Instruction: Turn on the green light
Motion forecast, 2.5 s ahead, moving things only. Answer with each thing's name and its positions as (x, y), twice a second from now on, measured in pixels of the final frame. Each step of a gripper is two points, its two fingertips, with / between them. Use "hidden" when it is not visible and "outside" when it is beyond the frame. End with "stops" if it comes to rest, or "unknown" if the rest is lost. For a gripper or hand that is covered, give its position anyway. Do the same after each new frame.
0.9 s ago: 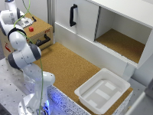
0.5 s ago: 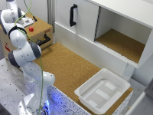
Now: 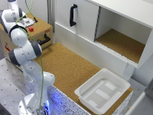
gripper: (20, 31)/(20, 31) (20, 32)/(20, 32) (20, 31)/(20, 31) (23, 26)/(23, 26) (30, 27)/(25, 28) (39, 31)/(30, 32)

